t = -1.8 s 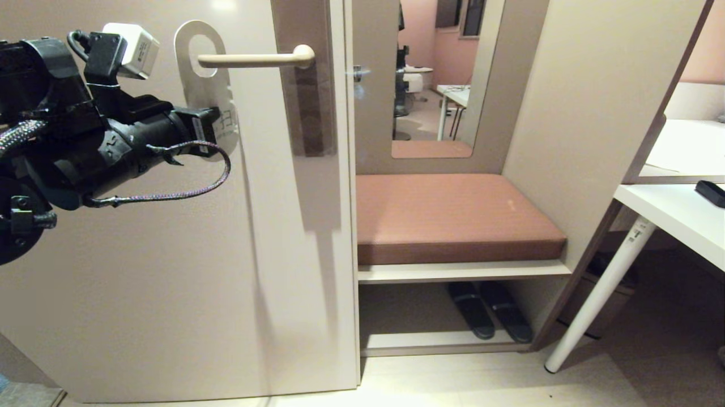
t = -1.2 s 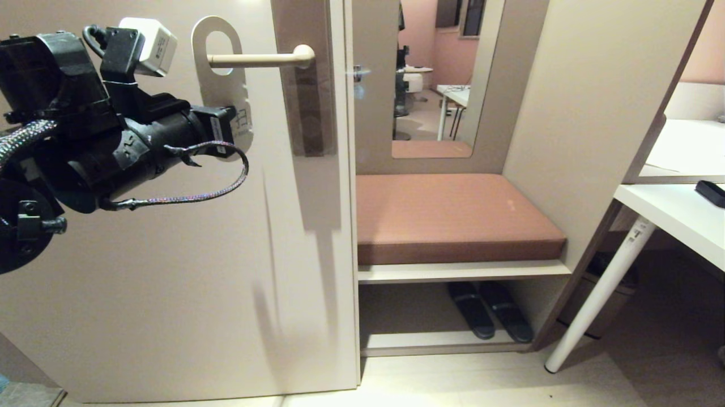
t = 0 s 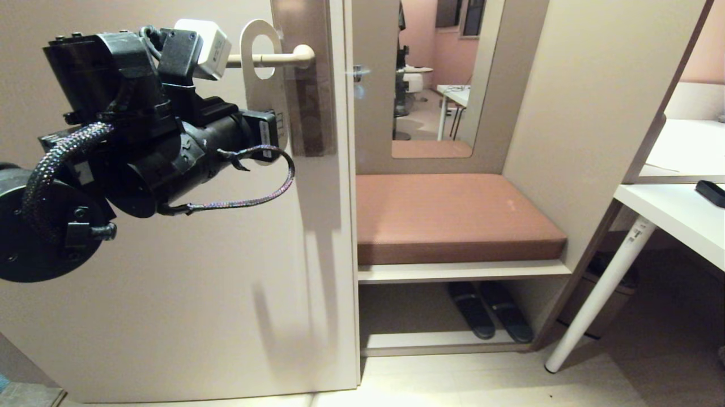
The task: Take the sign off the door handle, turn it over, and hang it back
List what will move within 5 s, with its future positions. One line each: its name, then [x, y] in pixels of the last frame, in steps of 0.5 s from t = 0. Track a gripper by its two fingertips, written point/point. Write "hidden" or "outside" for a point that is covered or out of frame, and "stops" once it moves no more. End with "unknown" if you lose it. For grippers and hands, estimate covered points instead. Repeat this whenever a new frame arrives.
do-not-disturb door sign: [266, 89] [279, 91] [286, 93] [292, 95] [293, 96] [290, 96] [288, 94] [288, 96] [283, 103] [280, 104] [277, 105]
robot's left gripper: [269, 114]/[270, 114] [281, 115]/[283, 115] [287, 113]/[289, 113] [293, 115]/[295, 116] [294, 117]/[295, 117] [289, 118]/[291, 118] [286, 117]/[288, 117] [287, 117]/[289, 117] [267, 119]/[310, 124] [250, 124]/[311, 132] [227, 121]/[299, 130]

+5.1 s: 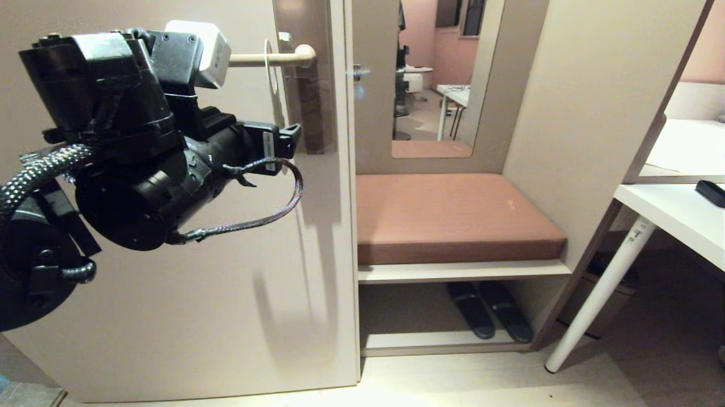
do-not-disturb door sign: [276, 105] [276, 105] [276, 105] [276, 105] [276, 105] [280, 105] [286, 105] [289, 104] [282, 104] [284, 104] [293, 104]
robot's left gripper: [223, 118]/[297, 127] [211, 118]/[291, 128] [224, 126]/[256, 129] [237, 129]/[239, 129] [257, 134]/[259, 134] [278, 126]/[279, 126] [284, 127]/[286, 128] [290, 125]/[292, 125] [274, 122]/[275, 122] [281, 124]/[282, 124] [291, 118]/[292, 118]

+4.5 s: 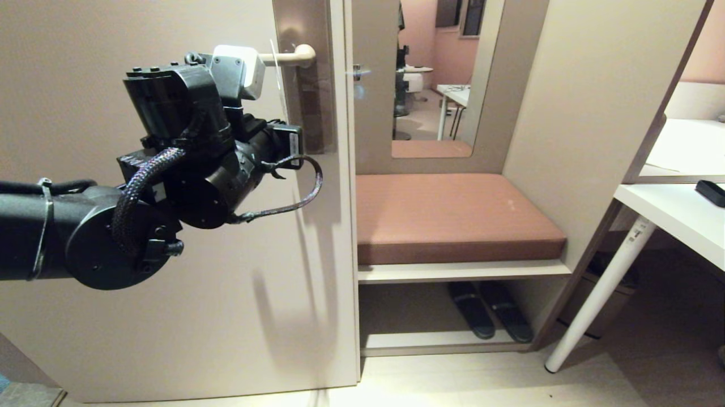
do-not-disturb door sign: [283, 104] [292, 104] [301, 103] stops
robot's left gripper: [280, 124]/[282, 124] [289, 118]/[291, 118] [298, 120]/[300, 120] [307, 120]/[309, 120] [313, 118]/[315, 118] [312, 119]/[313, 119] [301, 123]/[302, 123] [282, 127]/[283, 128] [245, 138]/[247, 138] [199, 127]/[201, 127] [154, 149]/[155, 149]

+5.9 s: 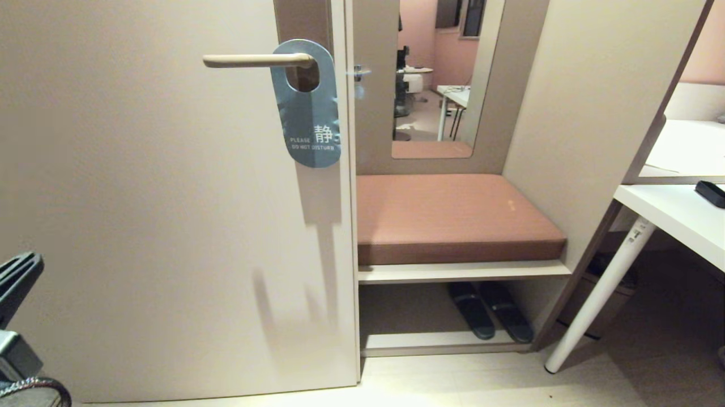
robot's left gripper: [37, 260]/[39, 260] [14, 352]/[16, 352] outside outside outside stops

